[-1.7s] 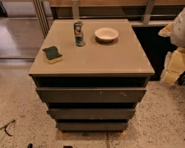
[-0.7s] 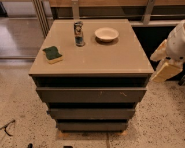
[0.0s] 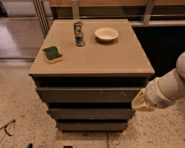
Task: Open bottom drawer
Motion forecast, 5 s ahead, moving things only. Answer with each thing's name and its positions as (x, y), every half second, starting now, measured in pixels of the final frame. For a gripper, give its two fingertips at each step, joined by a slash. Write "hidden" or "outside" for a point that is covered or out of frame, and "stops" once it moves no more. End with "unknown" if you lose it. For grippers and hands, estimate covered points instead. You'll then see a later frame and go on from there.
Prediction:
robot gripper: (132, 104)/(133, 108) (131, 111)/(131, 114) (129, 122)/(130, 126) (128, 137)/(128, 141) (126, 140)/(126, 144) (123, 137)/(124, 141) (121, 135)/(122, 138) (118, 137)/(119, 141) (117, 140)/(118, 144) (113, 142)/(114, 146) (112, 143)/(113, 147)

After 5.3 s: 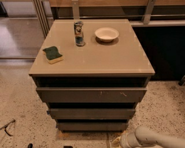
robot gripper: (112, 143)/(113, 147) (111, 139)/(113, 147) (110, 129)/(113, 147) (110, 123)/(113, 147) (109, 121)/(110, 146) (108, 120)/(109, 145) (108, 121)/(108, 144) (107, 120)/(108, 145) (108, 121)/(108, 146) (107, 122)/(108, 147) (107, 125)/(108, 147)

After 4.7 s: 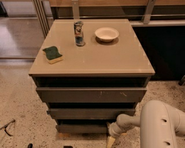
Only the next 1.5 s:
grey drawer: (92, 127) (92, 128) (92, 130) (92, 131)
robot gripper: (107, 123)/(108, 147) (107, 126)/(109, 147) (107, 129)/(110, 147) (108, 131)/(111, 147)

